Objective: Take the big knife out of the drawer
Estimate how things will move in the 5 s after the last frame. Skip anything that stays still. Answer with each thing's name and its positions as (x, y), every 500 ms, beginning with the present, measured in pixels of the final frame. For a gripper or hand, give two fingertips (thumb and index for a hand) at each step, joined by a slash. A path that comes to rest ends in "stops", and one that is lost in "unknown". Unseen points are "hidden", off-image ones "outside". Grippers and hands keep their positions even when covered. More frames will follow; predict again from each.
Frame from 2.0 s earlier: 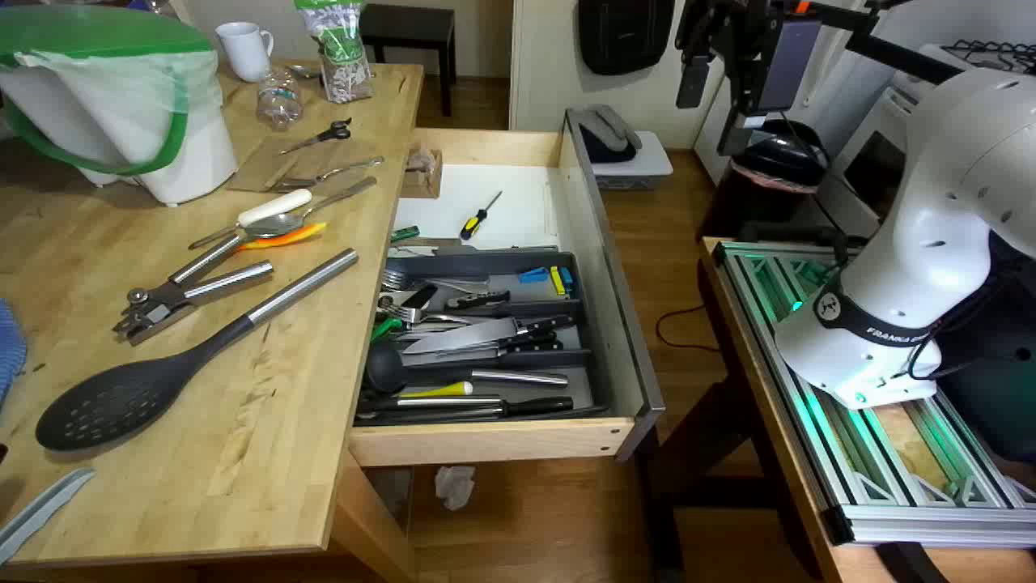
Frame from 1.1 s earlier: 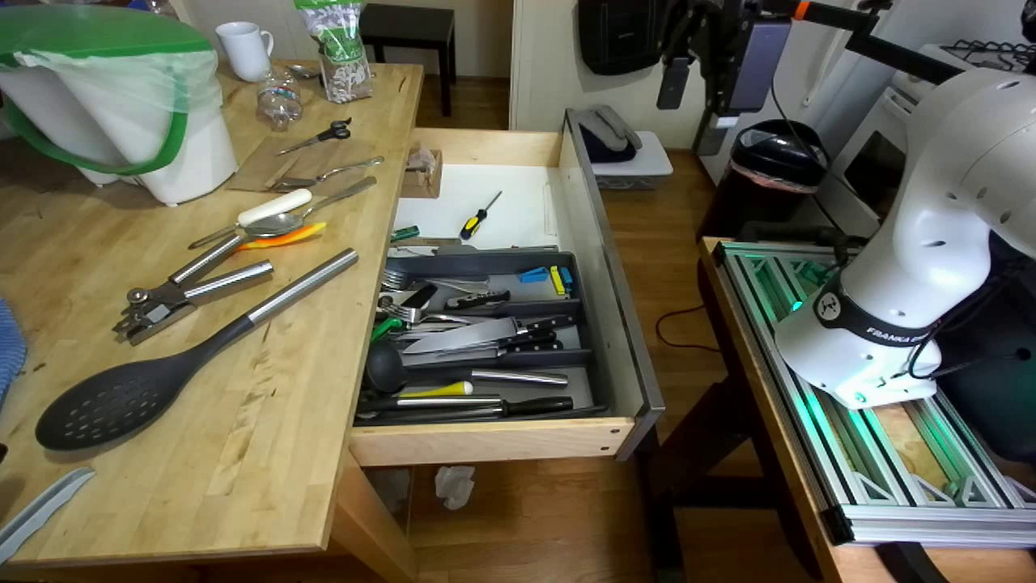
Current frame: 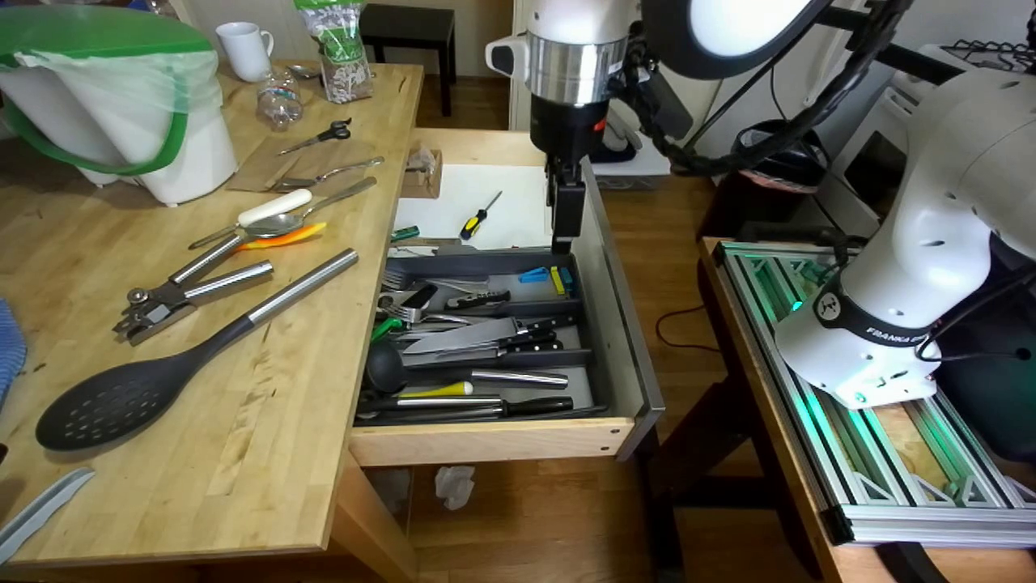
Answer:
gripper: (553, 206)/(560, 250) (551, 232)/(558, 275) (550, 230)/(556, 273) (547, 248)/(555, 293) (547, 267)/(557, 309) (536, 268)/(546, 307) (532, 271)/(542, 311) (526, 297)/(535, 332) (521, 319)/(525, 334) stops

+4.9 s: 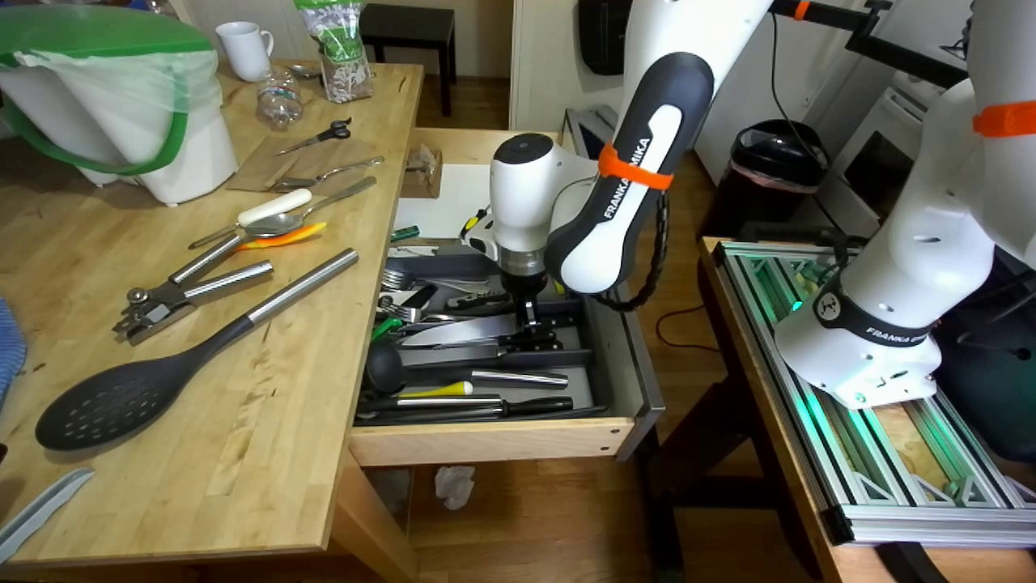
big knife with black handle: (482, 329) (484, 324) (484, 319) (484, 314) (485, 308) (491, 299) (498, 291) (501, 284) (500, 281) (499, 279) (497, 272)
gripper: (521, 321)/(526, 336) (527, 317)/(530, 330) (532, 325)/(534, 333) (528, 322)/(531, 330) (531, 306)/(533, 316) (535, 291)/(536, 300) (540, 284)/(541, 293) (545, 279)/(546, 289) (547, 276)/(548, 286) (539, 273)/(540, 283) (536, 275)/(537, 284)

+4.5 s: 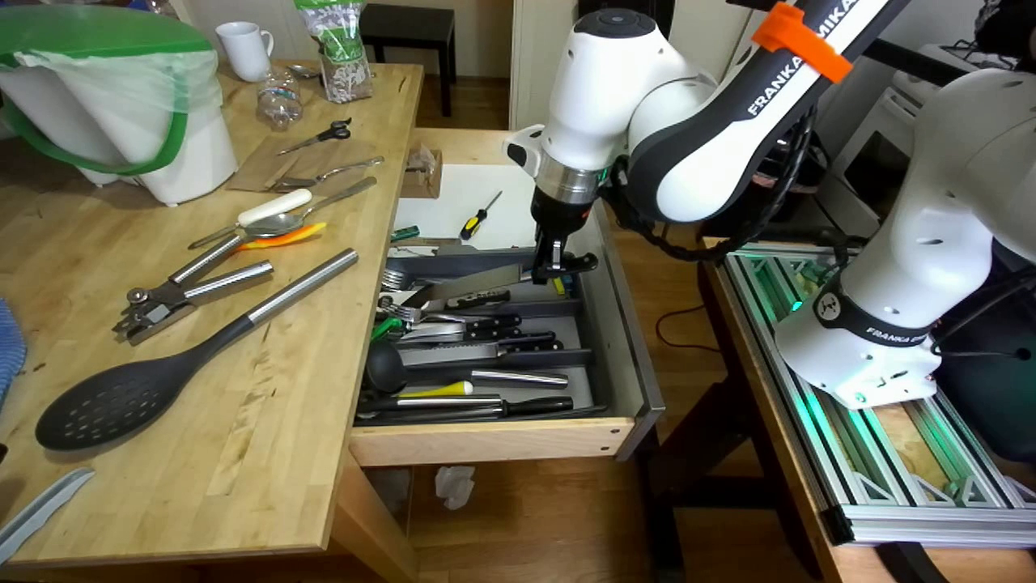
big knife with black handle: (499, 279) (497, 271) (496, 264) (494, 255) (494, 249) (494, 249) (495, 240) (496, 229) (497, 219) (489, 219) (481, 219)
gripper: (538, 273)/(539, 283) (537, 275)/(538, 285) (546, 272)/(547, 283) (529, 256)/(528, 266) (530, 255)/(526, 264) (530, 256)/(525, 264) (527, 243)/(521, 251) (526, 234)/(520, 242) (525, 225)/(520, 235) (523, 212)/(518, 223) (522, 215)/(519, 227)

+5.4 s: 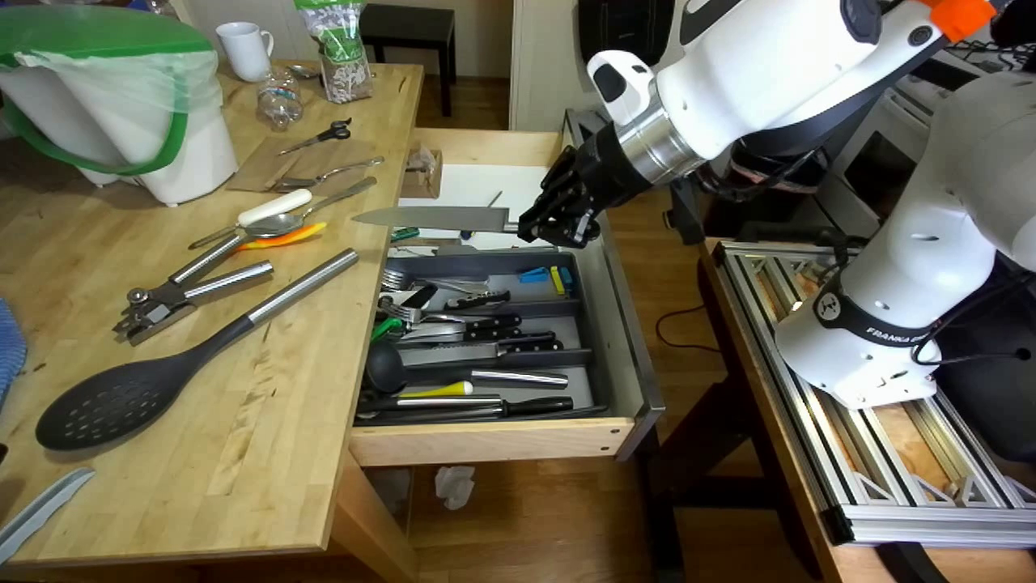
big knife with black handle: (474, 220) (465, 226) (442, 243) (401, 246) (370, 248) (341, 238) (312, 220) (287, 204) (309, 251) (341, 312) (348, 342)
human hand: outside outside outside outside outside outside outside (1012, 67)/(1031, 69) (1008, 78)/(1029, 81) (1007, 87)/(1028, 90) outside
gripper: (523, 225)/(522, 238) (520, 226)/(521, 240) (502, 233)/(505, 247) (468, 228)/(474, 243) (433, 225)/(441, 241) (431, 227)/(439, 242) (412, 207)/(420, 223) (383, 178)/(393, 195) (381, 189)/(392, 205) (407, 263)/(419, 275) (413, 292)/(425, 302)

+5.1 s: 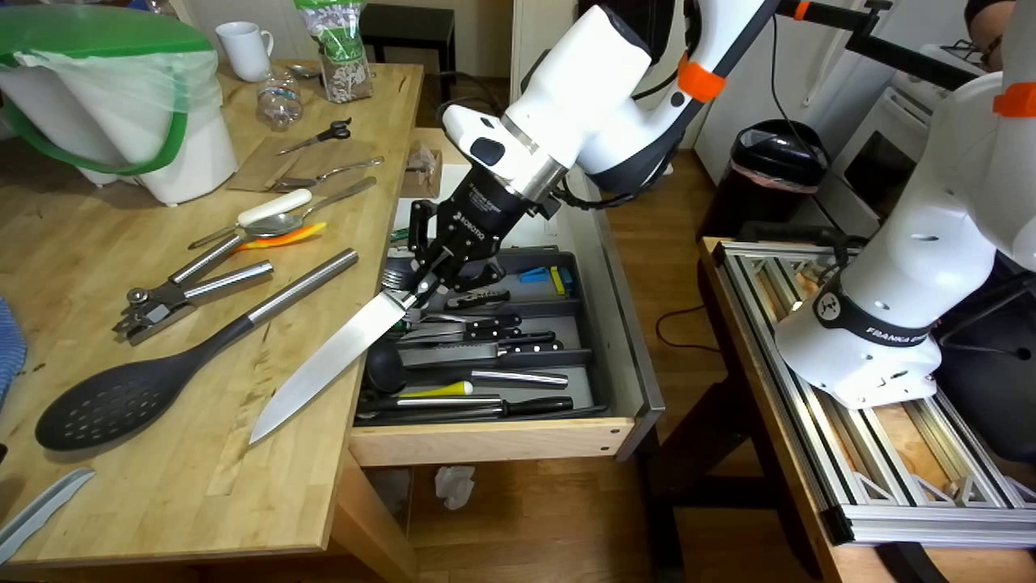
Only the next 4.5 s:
big knife with black handle: (348, 345) (322, 353) (287, 370) (265, 385) (254, 397) (249, 402) stops
gripper: (412, 292)/(424, 302) (390, 295)/(402, 306) (356, 306)/(369, 317) (336, 324)/(350, 334) (326, 336)/(340, 347) (318, 342)/(331, 352) (314, 343)/(327, 354) (313, 343)/(329, 355) (303, 338)/(332, 360) (265, 312)/(334, 371)

